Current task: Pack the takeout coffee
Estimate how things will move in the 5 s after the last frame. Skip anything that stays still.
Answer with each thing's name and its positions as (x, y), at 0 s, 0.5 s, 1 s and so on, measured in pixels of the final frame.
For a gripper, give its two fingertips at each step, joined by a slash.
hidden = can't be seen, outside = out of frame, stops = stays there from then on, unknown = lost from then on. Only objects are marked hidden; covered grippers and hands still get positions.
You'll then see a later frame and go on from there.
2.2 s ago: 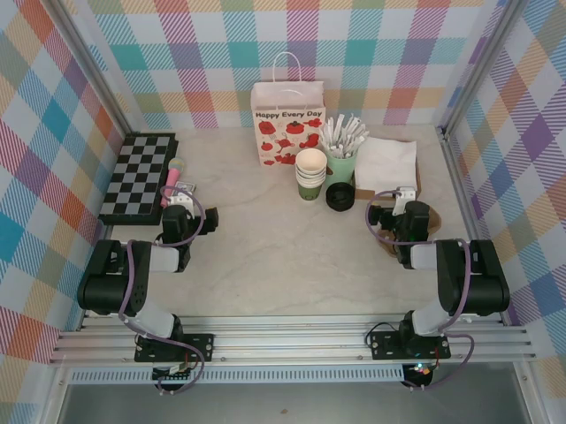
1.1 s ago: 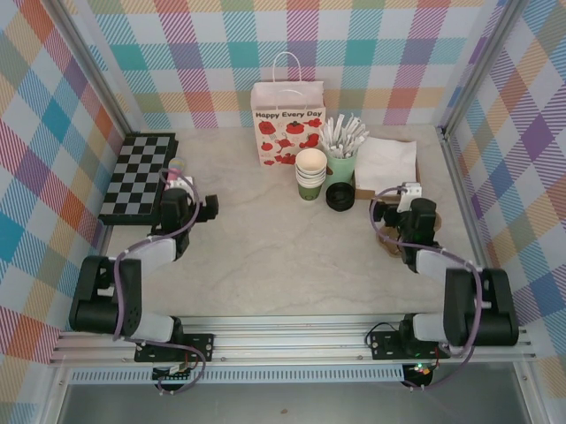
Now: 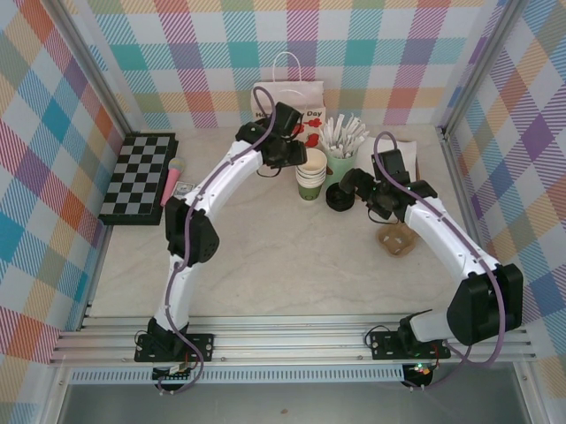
green paper cup: (310, 168) (310, 169) (310, 170) (311, 170) (302, 191) (294, 211) (288, 228) stops
robot's left gripper: (285, 161)/(300, 158) (291, 163)/(299, 162) (297, 163)/(297, 163) (299, 157)/(300, 157) (292, 131)/(293, 131) (274, 193)/(275, 193) (275, 218)/(276, 218) (275, 217)/(280, 218) (272, 215)/(286, 218) (272, 212)/(287, 215) (271, 211)/(287, 213)
robot's right gripper: (347, 184)/(372, 202) (346, 188)/(372, 206) (346, 190)/(372, 207) (348, 191)/(374, 207) (353, 188)/(378, 200) (351, 195)/(367, 202) (345, 191)/(356, 195) (347, 193)/(355, 195) (347, 193)/(356, 195) (349, 195)/(353, 195) (351, 191)/(355, 191)

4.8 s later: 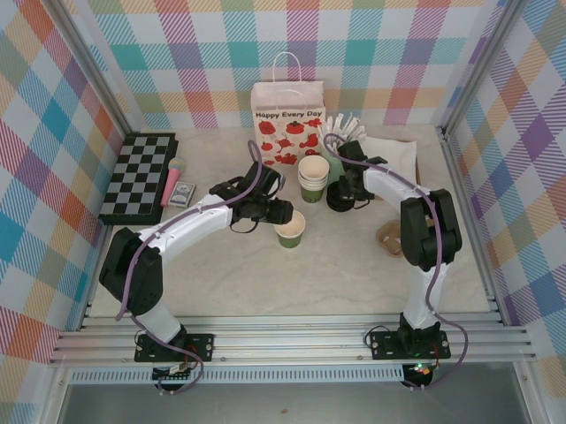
black cup lid: (341, 194) (341, 192) (342, 193) (334, 186) (327, 186) (326, 186) (325, 185) (325, 186) (314, 179) (295, 166) (286, 173)
robot's left gripper: (272, 211)/(287, 213) (272, 211)/(289, 212) (276, 211)/(293, 211) (304, 189)/(320, 187) (312, 188)/(318, 188) (314, 188)/(315, 188) (310, 182)/(311, 182) (311, 185)/(312, 185) (254, 169)/(277, 170) (242, 153)/(262, 151) (257, 164)/(268, 168)
robot's right gripper: (351, 194)/(355, 194) (351, 192)/(354, 192) (355, 194)/(355, 194) (346, 185)/(347, 185) (342, 188)/(342, 188) (335, 187)/(353, 188) (332, 186)/(343, 185) (331, 186)/(335, 185) (329, 165)/(333, 161) (298, 160)/(298, 157) (286, 174)/(285, 173)

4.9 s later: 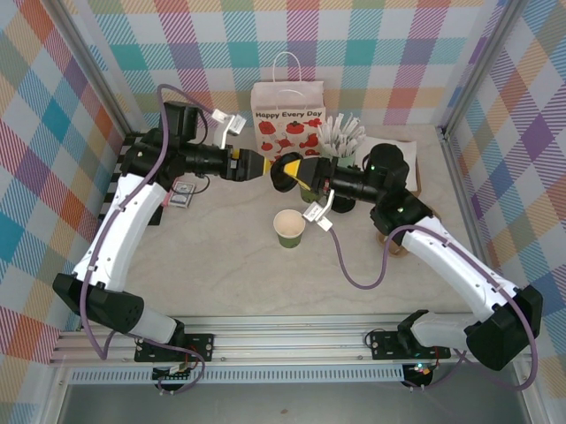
black cup lid: (287, 172) (282, 178) (281, 179) (281, 180) (280, 181) (277, 176) (278, 190) (281, 206) (285, 221) stops
robot's left gripper: (255, 163)/(269, 166) (261, 166)/(271, 170) (267, 170)/(272, 172) (269, 177)/(273, 180) (272, 179)/(273, 180) (268, 174)/(269, 174) (261, 181)/(261, 181) (268, 208)/(268, 208) (274, 219)/(274, 219) stops
robot's right gripper: (287, 171)/(287, 169) (282, 178)/(282, 176) (281, 178)/(280, 177) (279, 179)/(278, 178) (278, 181)/(277, 179) (291, 191)/(282, 170) (295, 185)/(321, 160) (303, 204)/(325, 216) (301, 226)/(318, 235) stops

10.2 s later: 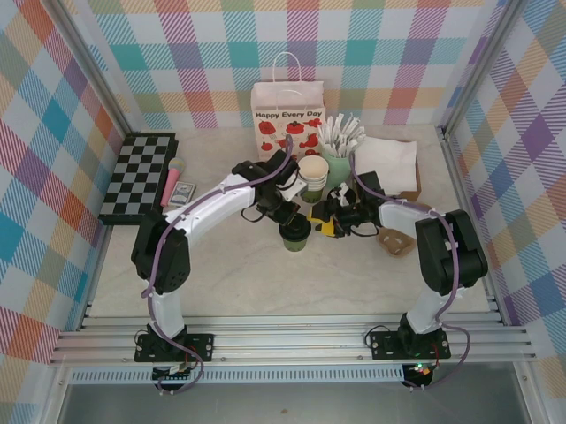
green paper cup: (294, 233) (292, 235) (290, 237) (286, 230) (282, 224) (282, 224) (282, 224) (283, 224) (288, 229) (293, 235) (295, 238)
black cup lid: (294, 227) (292, 228) (289, 230) (285, 224) (281, 219) (282, 218) (282, 217) (283, 218) (289, 223) (293, 229) (295, 231)
robot's left gripper: (287, 222)/(288, 223) (287, 220)/(287, 220) (278, 226)/(279, 226) (274, 221)/(274, 221) (271, 220)/(271, 220) (272, 219)/(273, 219) (271, 221)/(272, 220) (273, 219)/(273, 219) (279, 220)/(280, 220) (283, 223)/(287, 224) (283, 223)/(293, 226)
robot's right gripper: (308, 221)/(316, 231) (308, 213)/(324, 227) (307, 217)/(324, 234) (303, 229)/(320, 243) (298, 227)/(313, 238) (291, 227)/(306, 237) (290, 227)/(303, 239) (292, 227)/(306, 240) (314, 206)/(330, 221) (307, 215)/(322, 230) (306, 218)/(322, 233)

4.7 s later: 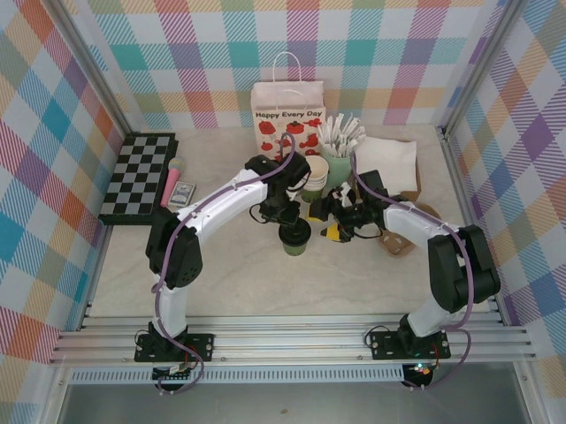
robot's left gripper: (282, 223)/(289, 225) (278, 214)/(298, 218) (261, 234)/(269, 231) (276, 231)/(282, 228) (277, 231)/(282, 228) (276, 232)/(282, 230) (273, 226)/(282, 222) (232, 227)/(260, 212) (242, 246)/(269, 232) (245, 248)/(272, 235) (247, 249)/(274, 235)
robot's right gripper: (306, 218)/(321, 233) (308, 218)/(324, 232) (313, 229)/(323, 237) (312, 229)/(321, 237) (313, 230)/(323, 238) (308, 231)/(317, 238) (308, 221)/(322, 230) (295, 224)/(316, 234) (284, 221)/(309, 226) (281, 229)/(310, 229) (282, 229)/(306, 229)

